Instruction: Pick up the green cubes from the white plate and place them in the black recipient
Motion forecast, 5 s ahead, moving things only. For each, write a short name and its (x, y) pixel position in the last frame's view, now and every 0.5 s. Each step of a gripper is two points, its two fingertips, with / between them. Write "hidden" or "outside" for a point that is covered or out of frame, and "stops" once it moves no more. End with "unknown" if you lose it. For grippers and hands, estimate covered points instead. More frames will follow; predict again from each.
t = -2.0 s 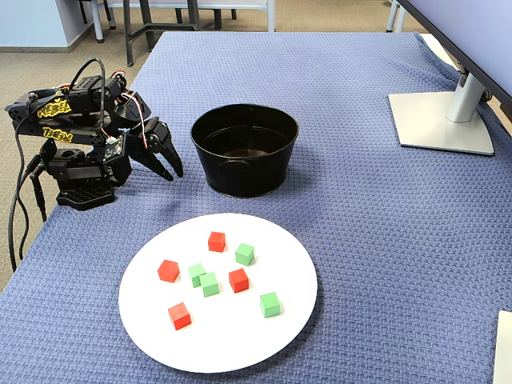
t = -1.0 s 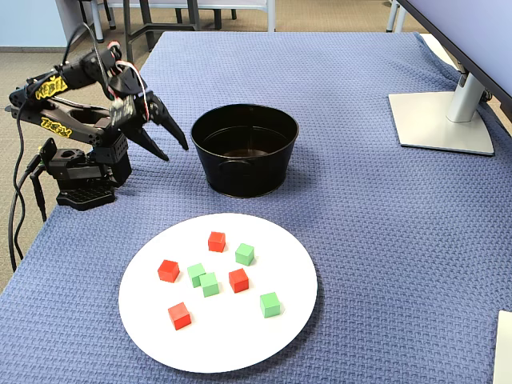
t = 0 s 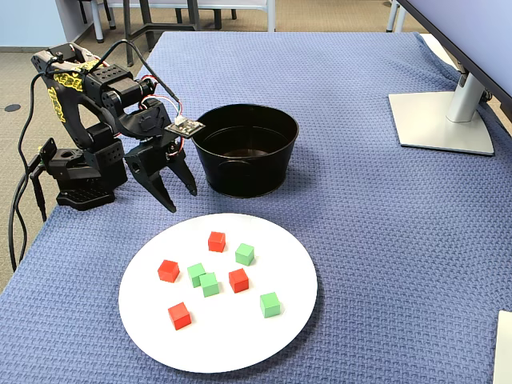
green cube: (197, 274) (197, 274) (197, 274) (197, 274) (197, 274) (197, 274) (197, 274) (194, 275) (190, 227) (202, 149) (217, 103)
gripper: (178, 214)/(191, 205) (172, 219)/(193, 210) (173, 255)/(196, 246) (178, 266)/(201, 255) (183, 276)/(206, 266) (188, 285)/(209, 276) (188, 289)/(203, 284) (189, 289)/(192, 288) (189, 251)/(193, 250) (201, 143)/(204, 142) (225, 116)/(238, 109)

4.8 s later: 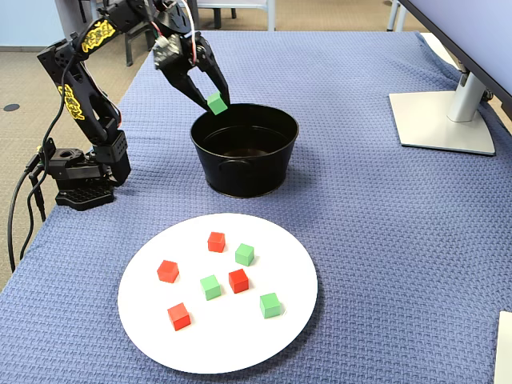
green cube: (245, 254) (245, 254) (245, 254) (245, 254) (245, 254) (245, 254) (245, 254) (244, 255) (243, 257) (241, 252) (235, 209)
gripper: (217, 113)/(220, 111) (228, 113)/(247, 101) (211, 197)/(211, 197) (212, 245)/(243, 236) (224, 247)/(246, 230) (234, 249)/(250, 230) (248, 251)/(261, 232) (245, 262)/(259, 243) (243, 274)/(254, 260) (244, 274)/(246, 272) (236, 226)/(239, 224)

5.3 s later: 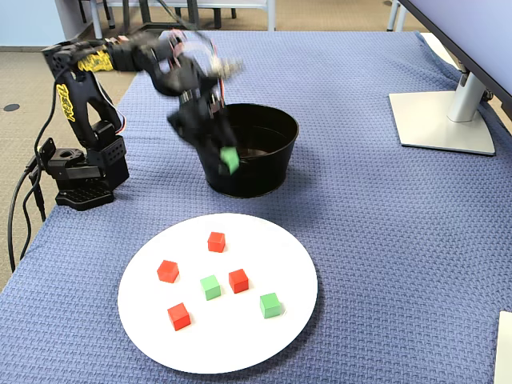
green cube: (229, 159) (233, 110) (226, 156) (229, 160) stops
gripper: (231, 167)/(233, 165) (240, 116)/(241, 114) (244, 116)/(249, 99) (254, 180)/(271, 161) (212, 227)/(244, 213) (204, 255)/(222, 251) (193, 274)/(207, 270) (195, 282)/(211, 278) (199, 290)/(215, 284) (204, 297)/(220, 290) (205, 296)/(208, 294)

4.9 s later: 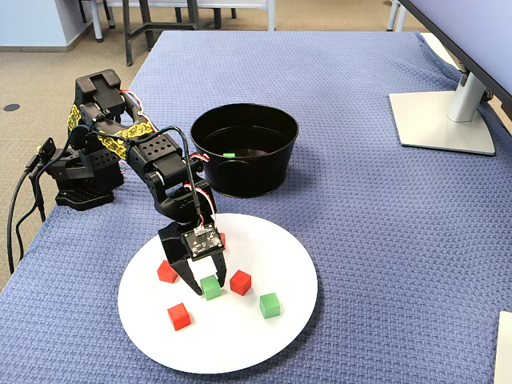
green cube: (210, 287) (206, 274) (226, 186) (245, 98) (250, 155) (253, 159) stops
gripper: (205, 296)/(211, 294) (202, 283)/(206, 281) (232, 167)/(235, 165) (247, 106)/(248, 103) (253, 127)/(268, 108) (236, 232)/(262, 222) (246, 260)/(270, 251) (250, 284)/(273, 275) (261, 296)/(280, 282) (267, 301)/(285, 287) (253, 306)/(273, 294)

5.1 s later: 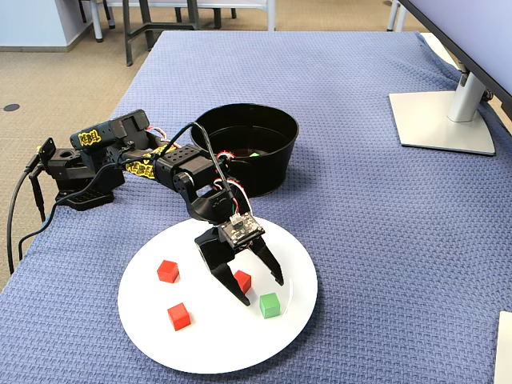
green cube: (270, 305) (270, 305) (270, 305) (270, 305) (270, 305) (269, 305) (268, 305) (268, 283) (261, 216) (242, 134) (230, 105)
gripper: (253, 306)/(273, 294) (253, 314)/(273, 302) (256, 317)/(274, 305) (265, 315)/(282, 302) (265, 317)/(280, 306) (266, 316)/(273, 311) (265, 316)/(268, 314) (266, 298)/(269, 296) (260, 228)/(263, 226) (242, 144)/(244, 142) (228, 113)/(229, 111)

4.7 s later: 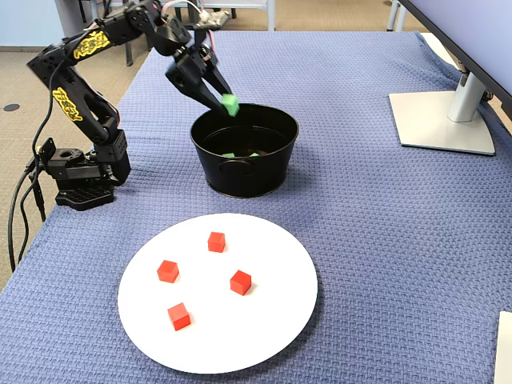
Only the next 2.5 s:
green cube: (230, 105) (230, 106) (220, 156) stops
gripper: (231, 114)/(232, 112) (234, 114)/(235, 112) (228, 118)/(232, 110) (185, 128)/(191, 123) (169, 169)/(177, 166) (170, 183)/(176, 181)

